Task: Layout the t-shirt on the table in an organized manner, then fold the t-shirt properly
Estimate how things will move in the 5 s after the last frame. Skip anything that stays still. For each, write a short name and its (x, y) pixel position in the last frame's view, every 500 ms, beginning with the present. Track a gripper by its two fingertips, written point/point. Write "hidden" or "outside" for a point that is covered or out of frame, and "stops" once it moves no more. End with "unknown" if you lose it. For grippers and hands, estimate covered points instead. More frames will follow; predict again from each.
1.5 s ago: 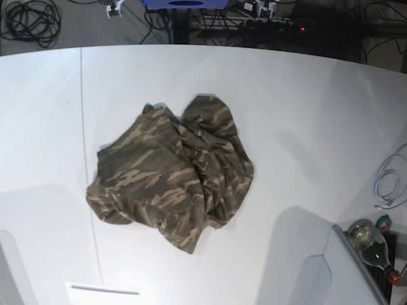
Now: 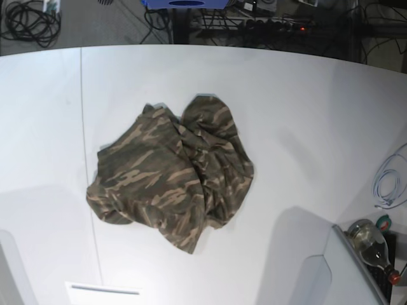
camouflage t-shirt: (174, 170) (174, 170) (174, 170) (166, 165) (153, 156) (147, 153) (156, 157) (178, 154) (181, 158) (181, 161) (203, 164)
robot's left gripper: (297, 5)/(297, 5) (287, 120)/(286, 120) (294, 126)/(280, 125) (295, 126)/(280, 125) (295, 127)/(280, 126) (219, 154)/(205, 150) (231, 149)/(227, 148) (286, 154)/(283, 154) (181, 138)/(178, 136) (240, 125)/(237, 123) (303, 166)/(300, 165)
robot's right gripper: outside (69, 138)/(50, 137) (103, 175)/(76, 178) (108, 169)/(95, 171) (79, 131)/(78, 131) (84, 113)/(83, 113) (51, 150)/(50, 151) (14, 183)/(13, 183) (25, 180)/(24, 181) (26, 186)/(25, 186) (84, 129)/(83, 129)

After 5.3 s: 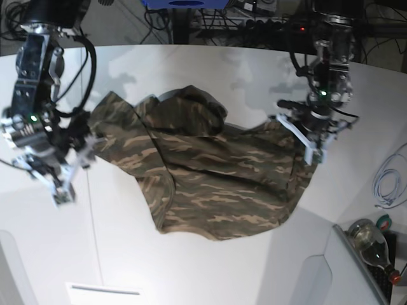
camouflage t-shirt: (206, 165) (203, 164) (197, 167) (197, 168) (197, 168) (199, 167) (202, 165) (203, 163) (203, 163) (203, 163) (189, 164)
robot's left gripper: (300, 141)/(298, 141) (317, 113)/(314, 113) (303, 168)/(300, 168) (284, 145)/(282, 146) (283, 142)/(280, 142) (285, 138)/(282, 138) (295, 135)/(292, 135) (295, 134)/(292, 134) (295, 134)/(292, 134) (297, 134)/(294, 134) (316, 175)/(313, 175)
robot's right gripper: (93, 171)/(69, 177) (197, 184)/(177, 195) (187, 204)/(166, 212) (166, 213)/(145, 216) (169, 212)/(148, 215) (157, 206)/(157, 206) (116, 222)/(115, 222) (177, 196)/(153, 200) (183, 194)/(159, 199) (165, 199)/(164, 199) (72, 216)/(71, 216)

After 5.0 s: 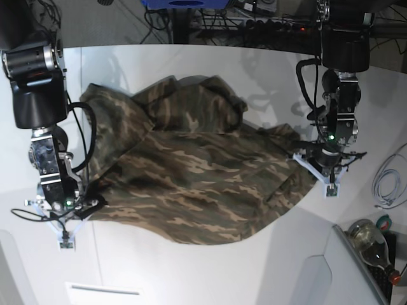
camouflage t-shirt: (189, 164) (187, 165) (187, 165) (187, 165) (187, 165) (187, 165) (215, 166) (195, 257) (159, 239) (150, 205) (153, 189)
robot's left gripper: (316, 175)/(313, 175) (245, 143)/(241, 142) (239, 147)/(204, 129) (235, 158)/(208, 127) (231, 152)/(214, 120) (222, 112)/(221, 111) (314, 146)/(314, 146) outside (272, 269)/(272, 268) (256, 132)/(256, 131) (253, 121)/(252, 120)
robot's right gripper: (72, 216)/(71, 216) (67, 203)/(66, 203) (68, 198)/(67, 198) (70, 197)/(69, 197) (70, 198)/(69, 198) (70, 197)/(69, 197) (100, 144)/(98, 144) (45, 294)/(43, 294) outside (43, 132)/(42, 132) (24, 123)/(23, 122)

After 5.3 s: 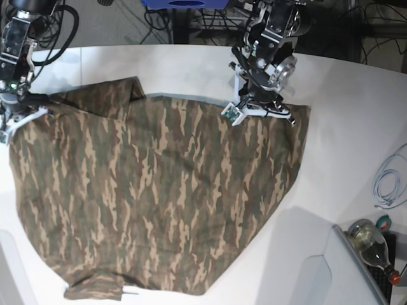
camouflage t-shirt: (149, 185) (149, 181) (149, 180) (149, 180) (149, 180) (149, 180) (153, 177) (158, 172) (159, 166) (156, 222) (127, 302)
robot's left gripper: (254, 114)/(253, 113) (306, 110)/(269, 98) (347, 96)/(317, 96) (326, 104)/(301, 107) (315, 118)/(294, 125) (292, 118)/(287, 119) (304, 112)/(303, 112) (304, 110)/(304, 110) (315, 112)/(315, 112) (293, 266)/(292, 266) outside
robot's right gripper: (19, 124)/(18, 123) (21, 114)/(20, 114) (24, 124)/(5, 107) (29, 120)/(10, 105) (28, 117)/(10, 102) (46, 103)/(29, 88) (38, 110)/(38, 110) (51, 104)/(34, 88) (42, 98)/(42, 98) (28, 261)/(27, 261) outside

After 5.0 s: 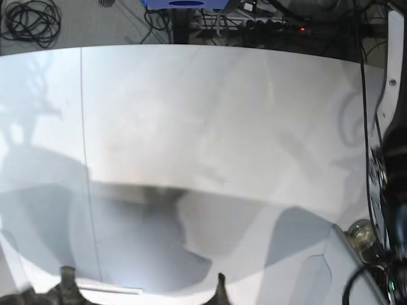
camouflage t-shirt: (127, 302) (144, 223) (151, 186) (151, 180) (150, 179) (152, 177) (156, 171) (159, 166) (159, 174) (158, 197) (158, 200)
robot's left gripper: outside (292, 172)/(291, 172) (295, 142)/(295, 142) (286, 133)/(285, 133) (286, 135)/(285, 135) (292, 137)/(292, 137) (303, 125)/(303, 125) (302, 110)/(301, 110) (311, 139)/(310, 139) (303, 164)/(302, 164) (298, 186)/(298, 187)
robot's right gripper: outside (36, 167)/(35, 167) (41, 129)/(40, 128) (38, 117)/(14, 108) (81, 90)/(56, 84) (88, 65)/(87, 65) (79, 72)/(78, 72) (83, 55)/(82, 56) (68, 101)/(67, 101) (49, 157)/(49, 157) (68, 185)/(68, 185)

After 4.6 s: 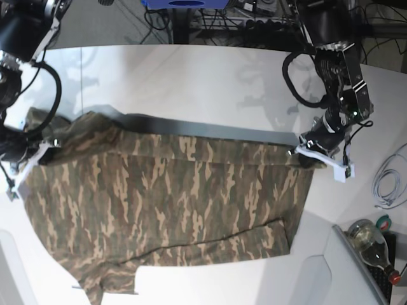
camouflage t-shirt: (158, 198) (158, 200) (158, 203) (158, 204) (158, 204) (158, 204) (158, 204) (158, 204) (158, 204) (158, 204) (155, 208)
robot's left gripper: (303, 166)/(303, 167) (297, 187)/(296, 188) (295, 187)/(295, 188) (291, 195)/(291, 196) (301, 191)/(294, 195) (322, 188)/(295, 209) (331, 135)/(310, 157) (321, 156)/(309, 171) (316, 157)/(311, 162) (312, 159)/(312, 160) (314, 173)/(313, 173)
robot's right gripper: (49, 164)/(48, 164) (69, 186)/(68, 187) (84, 196)/(83, 196) (82, 204)/(82, 204) (83, 204)/(68, 202) (49, 203)/(33, 198) (49, 140)/(35, 132) (62, 129)/(50, 121) (47, 149)/(38, 129) (46, 157)/(42, 145) (39, 164)/(39, 163)

